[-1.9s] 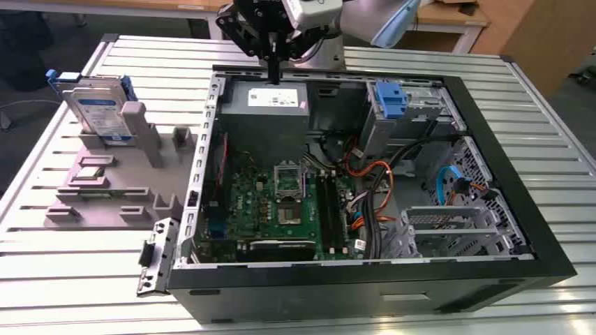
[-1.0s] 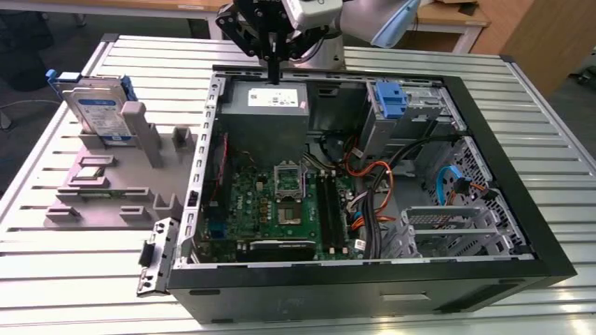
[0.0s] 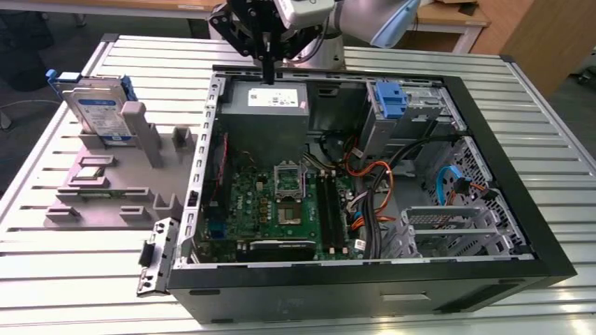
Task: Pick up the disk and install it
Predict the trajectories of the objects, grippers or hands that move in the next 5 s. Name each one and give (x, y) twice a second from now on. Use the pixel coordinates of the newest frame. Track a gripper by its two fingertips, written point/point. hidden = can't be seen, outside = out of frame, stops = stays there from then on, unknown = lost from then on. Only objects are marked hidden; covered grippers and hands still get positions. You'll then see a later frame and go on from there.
gripper: (269, 81)/(269, 81) (263, 81)/(263, 81) (260, 81)/(260, 81) (260, 81)/(259, 81) (258, 81)/(257, 81) (256, 81)/(256, 81) (256, 81)/(256, 81) (252, 81)/(251, 81) (243, 81)/(242, 81) (231, 81)/(231, 81) (219, 81)/(219, 81)

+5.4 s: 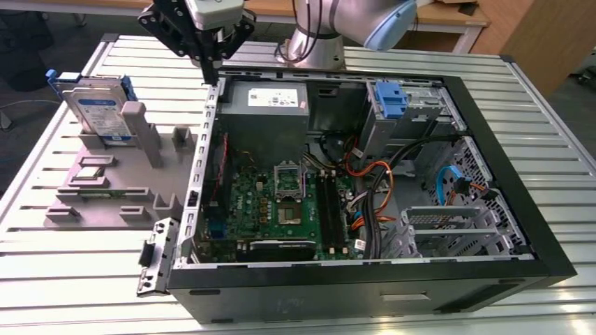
gripper: (214, 81)/(213, 81) (213, 81)/(213, 81) (213, 81)/(213, 81) (213, 81)/(212, 81) (206, 81)/(206, 81) (196, 81)/(196, 81) (186, 81)/(185, 81) (176, 81)/(176, 81) (176, 81)/(175, 81) (174, 81)/(174, 81) (168, 80)/(168, 80)

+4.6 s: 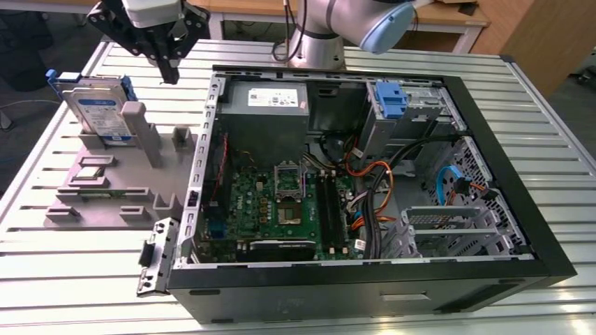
gripper: (173, 81)/(173, 81) (167, 80)/(166, 80) (160, 80)/(159, 80) (153, 80)/(153, 80) (147, 80)/(146, 80) (139, 80)/(139, 80) (133, 80)/(133, 80) (127, 80)/(127, 80) (122, 79)/(122, 79) (117, 79)/(116, 79) (116, 79)/(115, 79)

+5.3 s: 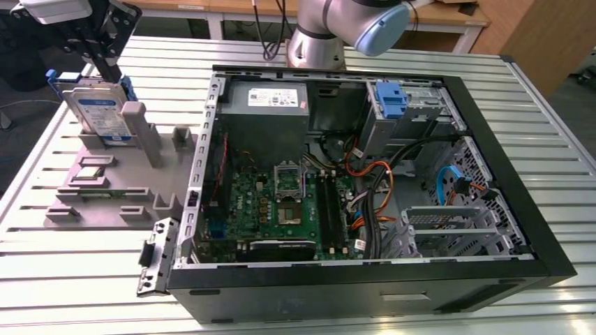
gripper: (116, 79)/(115, 79) (115, 79)/(115, 79) (115, 79)/(115, 79) (114, 79)/(114, 79) (113, 79)/(113, 79) (113, 79)/(112, 79) (112, 79)/(111, 79) (111, 79)/(110, 79) (108, 79)/(108, 79) (104, 80)/(103, 80) (97, 82)/(96, 82)

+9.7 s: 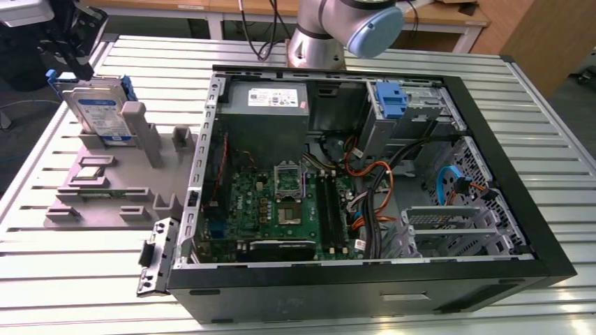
gripper: (88, 77)/(88, 77) (88, 77)/(88, 77) (88, 77)/(88, 77) (87, 78)/(87, 78) (84, 80)/(84, 80) (82, 81)/(81, 81) (80, 82)/(80, 81) (80, 82)/(79, 82) (80, 82)/(79, 82) (80, 82)/(79, 82) (75, 83)/(74, 83)

